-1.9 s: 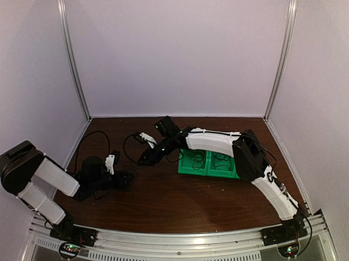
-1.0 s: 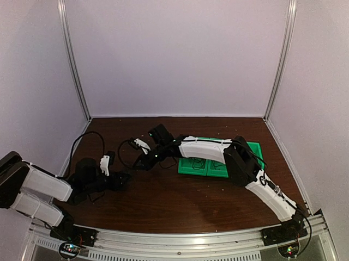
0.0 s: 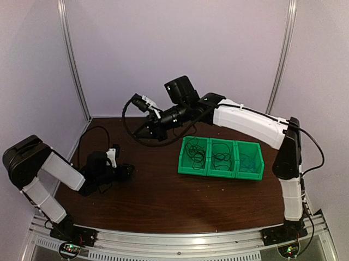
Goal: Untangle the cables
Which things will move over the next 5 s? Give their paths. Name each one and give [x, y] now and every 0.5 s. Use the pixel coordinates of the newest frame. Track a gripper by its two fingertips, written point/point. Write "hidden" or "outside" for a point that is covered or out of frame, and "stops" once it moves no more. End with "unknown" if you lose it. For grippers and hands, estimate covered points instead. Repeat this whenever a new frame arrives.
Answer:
thin black cable: [131, 155] [161, 59] [203, 64] [195, 100] [193, 133] [195, 150] stops
robot's left gripper: [126, 167]/[134, 167] [126, 170]/[134, 170] [124, 165]/[133, 165] [120, 149]/[130, 149] [118, 151]/[128, 151] [117, 151]/[127, 152] [113, 162]/[125, 161] [120, 172]/[128, 172] [118, 169]/[126, 169] [127, 168]/[130, 168] [131, 171]/[132, 171]
robot's right gripper: [133, 136]/[133, 136] [191, 47]/[191, 47] [207, 63]/[207, 63] [201, 105]/[201, 105] [198, 124]/[198, 124] [197, 145]/[197, 145] [198, 143]/[201, 137] [171, 152]/[173, 145] [149, 170]/[150, 163] [141, 174]/[143, 167] [134, 172]/[136, 166]

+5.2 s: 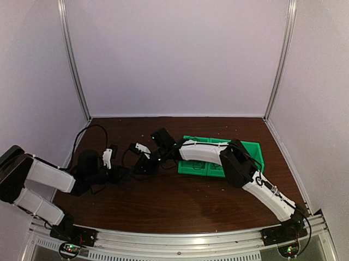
thin dark blue cable: [125, 179] [125, 179] [125, 179] [128, 174] [130, 157] [120, 160] [115, 135] [110, 109] [112, 101] [138, 108] [188, 120]
robot's left gripper: [128, 170]/[128, 170] [115, 166]/[120, 166] [122, 168]/[125, 168] [127, 161]/[127, 161] [118, 142]/[118, 142] [114, 132]/[114, 132] [106, 91]/[106, 91] [105, 66]/[105, 66] [103, 55]/[103, 55] [126, 82]/[126, 82] [183, 104]/[183, 104]
robot's right gripper: [135, 172]/[136, 167] [132, 167]/[133, 163] [132, 164]/[132, 164] [136, 167]/[136, 167] [141, 135]/[143, 130] [147, 173]/[147, 165] [142, 179]/[143, 170] [135, 165]/[136, 156] [132, 151]/[132, 151] [167, 117]/[167, 117] [206, 118]/[206, 118]

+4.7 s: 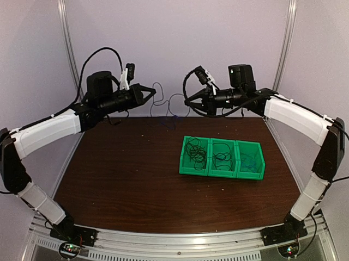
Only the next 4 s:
thin dark blue cable: [168, 108] [201, 127] [217, 140] [223, 149] [223, 153] stops
robot's left gripper: [155, 92]/[155, 92] [200, 113]/[200, 113] [221, 120]/[221, 120] [224, 138]/[224, 138] [215, 141]/[220, 139] [206, 139]/[214, 137] [190, 131]/[199, 130] [159, 126]/[169, 125] [127, 123]/[143, 124]
robot's right gripper: [185, 103]/[185, 103] [216, 122]/[216, 122] [227, 131]/[227, 131] [231, 140]/[231, 140] [228, 150]/[228, 150] [228, 149]/[230, 147] [226, 139]/[231, 135] [225, 145]/[225, 145] [236, 127]/[243, 121]

